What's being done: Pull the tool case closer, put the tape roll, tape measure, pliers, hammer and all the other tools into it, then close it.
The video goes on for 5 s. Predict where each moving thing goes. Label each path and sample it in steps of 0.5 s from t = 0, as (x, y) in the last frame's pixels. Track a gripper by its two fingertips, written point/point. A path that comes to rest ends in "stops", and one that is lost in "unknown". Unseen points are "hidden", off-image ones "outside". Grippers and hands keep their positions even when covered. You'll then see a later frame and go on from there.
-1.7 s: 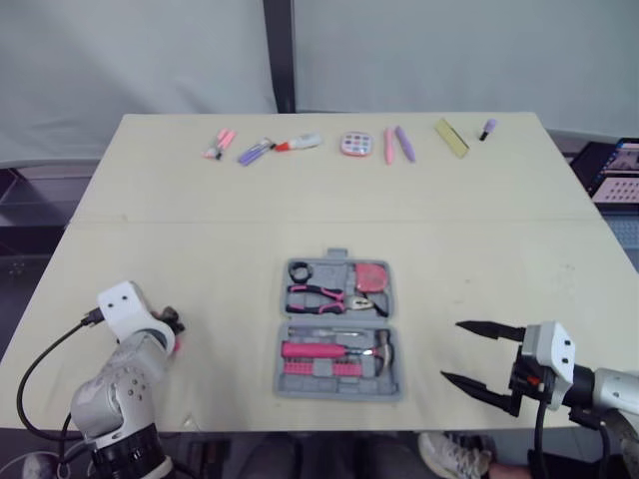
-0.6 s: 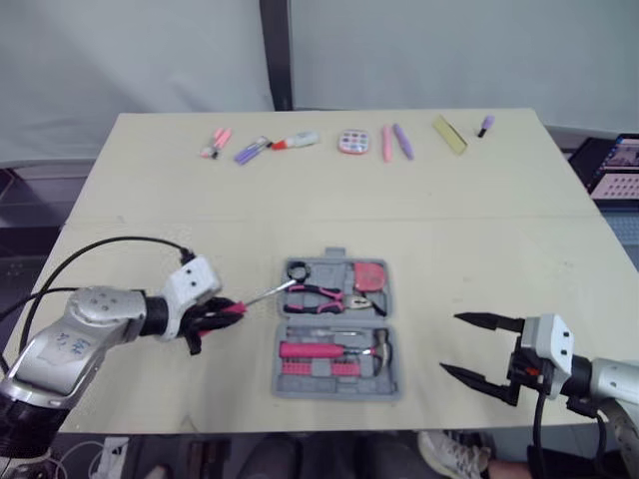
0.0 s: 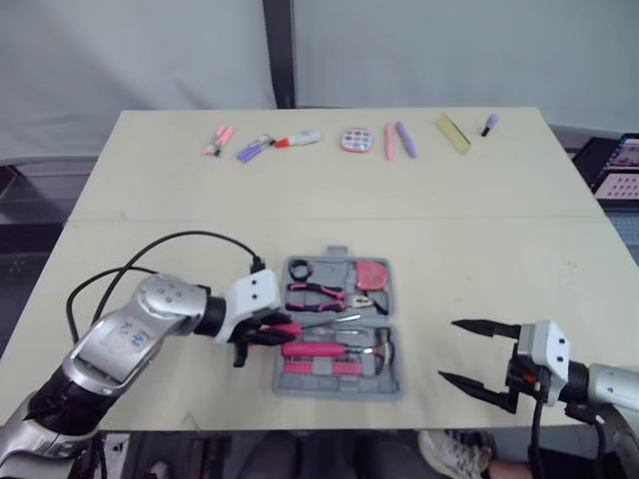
pink-handled screwdriver: (303, 326) (325, 354) (336, 373) (343, 380) (344, 378) (343, 378) (342, 380) stops
left gripper: (297, 337)/(291, 319) (317, 364)/(312, 344) (326, 380)/(322, 362) (334, 387)/(331, 370) (337, 386)/(334, 370) (337, 386)/(334, 370) (334, 387)/(332, 371) (334, 387)/(332, 371) (335, 390)/(332, 370) (336, 400)/(332, 367) (336, 383)/(332, 370)
right gripper: (451, 322)/(437, 372) (447, 317)/(436, 369) (444, 316)/(434, 367) (445, 318)/(435, 368) (446, 319)/(435, 369) (446, 316)/(435, 367) (452, 318)/(440, 368) (451, 326)/(443, 378) (450, 331)/(445, 386) (450, 329)/(444, 383) (450, 325)/(443, 380)

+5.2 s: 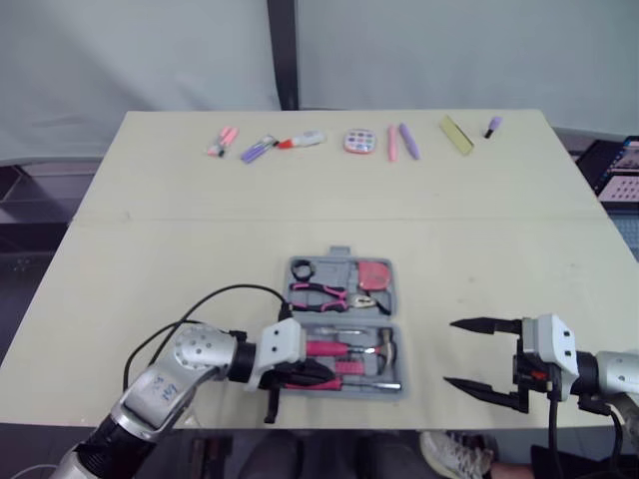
left gripper: (335, 377)/(332, 371) (336, 381)/(333, 376) (331, 387)/(328, 382) (331, 384)/(328, 379) (332, 383)/(329, 378) (334, 384)/(332, 379) (307, 358)/(304, 353) (248, 362)/(232, 342) (225, 375)/(203, 347) (242, 355)/(227, 336) (258, 335)/(251, 326)
right gripper: (449, 324)/(443, 378) (452, 326)/(445, 380) (455, 324)/(447, 376) (454, 321)/(447, 374) (455, 322)/(447, 374) (457, 323)/(449, 376) (452, 320)/(442, 370) (441, 330)/(429, 379) (431, 338)/(421, 378) (423, 330)/(417, 355) (415, 322)/(413, 333)

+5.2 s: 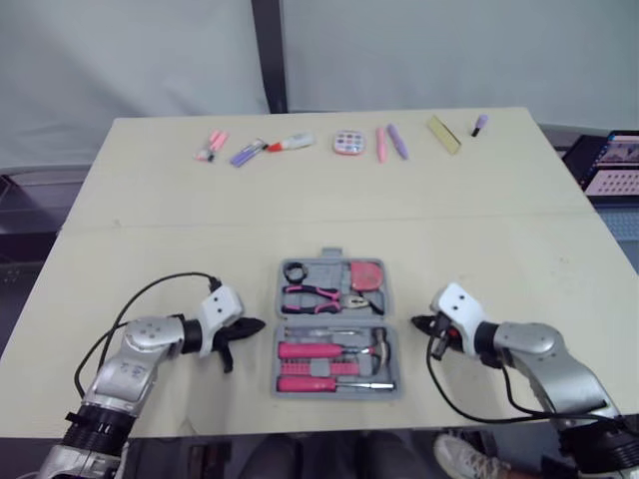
pink-handled screwdriver: (334, 384) (334, 384) (334, 384) (335, 389) (336, 399) (336, 410) (336, 413) stops
grey tool case: (337, 328) (337, 328) (337, 328) (337, 332) (336, 340) (334, 348) stops
black tape roll: (296, 271) (296, 271) (296, 271) (295, 275) (293, 282) (292, 290) stops
pink tape measure: (366, 276) (366, 276) (366, 276) (366, 279) (366, 285) (365, 291) stops
pink and black pliers: (323, 300) (323, 300) (323, 300) (323, 304) (323, 311) (323, 319) stops
pink-handled hammer: (335, 350) (335, 350) (335, 350) (335, 354) (335, 363) (335, 372) stops
left gripper: (266, 325)/(263, 321) (274, 323)/(271, 320) (282, 321)/(279, 318) (286, 324)/(283, 321) (285, 333)/(282, 330) (285, 342)/(282, 339) (284, 343)/(281, 340) (284, 345)/(281, 342) (262, 342)/(259, 339) (246, 348)/(243, 344) (279, 391)/(275, 376)
right gripper: (411, 318)/(411, 322) (400, 318)/(401, 322) (389, 318)/(390, 322) (382, 322)/(383, 324) (382, 329)/(383, 332) (382, 337)/(383, 340) (382, 340)/(383, 343) (381, 341)/(382, 344) (394, 339)/(395, 342) (407, 329)/(408, 332) (408, 293)/(404, 297)

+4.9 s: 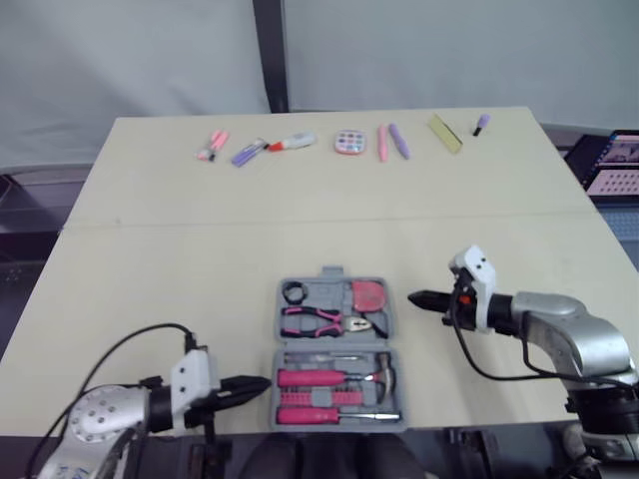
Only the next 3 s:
grey tool case: (335, 353) (335, 353) (335, 353) (335, 353) (335, 353) (335, 368) (335, 383)
left gripper: (272, 384)/(269, 379) (310, 417)/(300, 361) (310, 408)/(302, 370) (310, 400)/(305, 379) (310, 391)/(308, 387) (276, 398)/(272, 394) (241, 404)/(237, 400)
right gripper: (408, 295)/(408, 298) (406, 283)/(387, 293) (393, 287)/(379, 292) (380, 290)/(371, 291) (366, 293)/(362, 290) (376, 319)/(376, 340) (385, 345)/(390, 390)

